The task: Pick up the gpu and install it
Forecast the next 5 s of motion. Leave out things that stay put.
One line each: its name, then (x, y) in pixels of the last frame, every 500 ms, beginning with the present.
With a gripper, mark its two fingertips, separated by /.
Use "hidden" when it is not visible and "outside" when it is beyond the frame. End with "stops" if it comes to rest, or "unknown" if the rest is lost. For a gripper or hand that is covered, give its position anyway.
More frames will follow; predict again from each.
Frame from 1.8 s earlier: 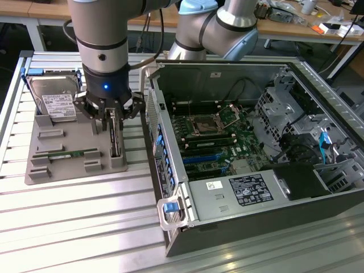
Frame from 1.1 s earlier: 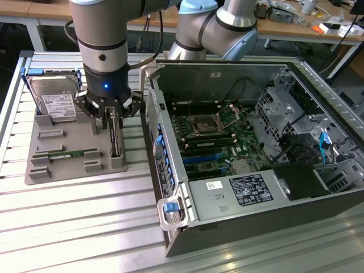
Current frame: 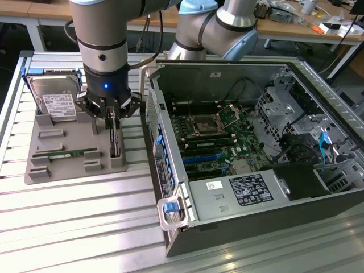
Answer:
graphics card: (114, 134) (114, 134) (114, 133) (113, 132) (113, 131) (113, 129) (113, 127) (112, 125) (112, 124) (112, 122) (111, 120)
gripper: (117, 128)/(110, 128) (117, 128)/(110, 128) (117, 128)/(110, 128) (117, 126)/(109, 126) (117, 125)/(109, 125) (117, 124)/(109, 124) (117, 122)/(109, 122) (117, 121)/(109, 121) (117, 119)/(109, 119) (116, 117)/(108, 117) (116, 115)/(108, 116)

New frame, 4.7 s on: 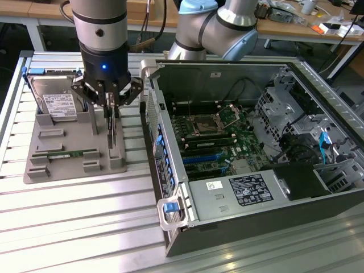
graphics card: (111, 121) (111, 119) (111, 117) (111, 116) (111, 115) (111, 114) (111, 113) (111, 112) (111, 110) (110, 108) (110, 107)
gripper: (116, 116)/(108, 116) (116, 115)/(108, 115) (116, 113)/(108, 114) (116, 112)/(108, 112) (116, 111)/(108, 112) (116, 111)/(108, 111) (116, 109)/(108, 109) (116, 108)/(108, 108) (116, 107)/(107, 107) (116, 105)/(107, 105) (116, 103)/(107, 103)

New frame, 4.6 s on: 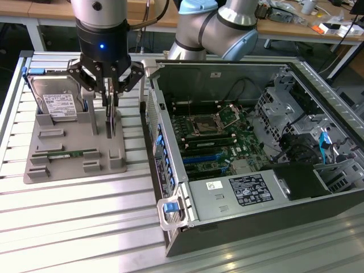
graphics card: (110, 108) (110, 107) (110, 105) (110, 104) (110, 102) (110, 101) (109, 98) (109, 96) (109, 94) (109, 92) (109, 90)
gripper: (116, 104)/(107, 104) (116, 103)/(107, 103) (116, 102)/(107, 102) (115, 100)/(107, 100) (115, 98)/(107, 99) (115, 97)/(106, 97) (115, 95)/(106, 95) (115, 92)/(106, 92) (115, 90)/(106, 90) (115, 88)/(106, 88) (115, 85)/(105, 85)

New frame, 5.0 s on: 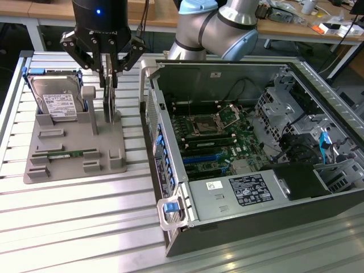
graphics card: (109, 90) (109, 88) (109, 86) (109, 84) (108, 82) (108, 81) (108, 79) (107, 77) (107, 76) stops
gripper: (115, 85)/(105, 85) (114, 83)/(105, 83) (114, 81)/(105, 81) (114, 79)/(105, 79) (114, 77)/(105, 77) (114, 75)/(104, 75) (114, 73)/(104, 73) (114, 71)/(104, 71) (114, 70)/(104, 69) stops

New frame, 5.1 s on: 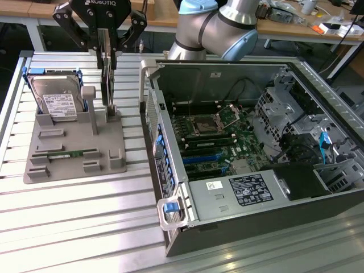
graphics card: (107, 73) (107, 71) (107, 66) (106, 63) (106, 60) (106, 57) (105, 54) (105, 52) (106, 50) (108, 48) (110, 46)
gripper: (113, 67)/(104, 66) (113, 65)/(103, 65) (113, 57)/(103, 57) (113, 56)/(103, 56) (113, 54)/(102, 54) (113, 51)/(102, 51) (112, 48)/(102, 47) (112, 46)/(102, 46) (112, 44)/(101, 44) (112, 38)/(101, 37) (112, 36)/(101, 36)

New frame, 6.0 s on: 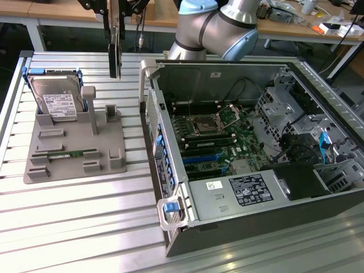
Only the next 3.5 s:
graphics card: (115, 42) (121, 42) (127, 42) (134, 42) (139, 42) (145, 42) (151, 42) (156, 42)
gripper: (123, 37)/(112, 36) (128, 37)/(117, 36) (134, 37)/(123, 36) (140, 37)/(130, 37) (146, 37)/(135, 37) (150, 38)/(140, 37) (156, 38)/(146, 37) (160, 38)/(150, 37)

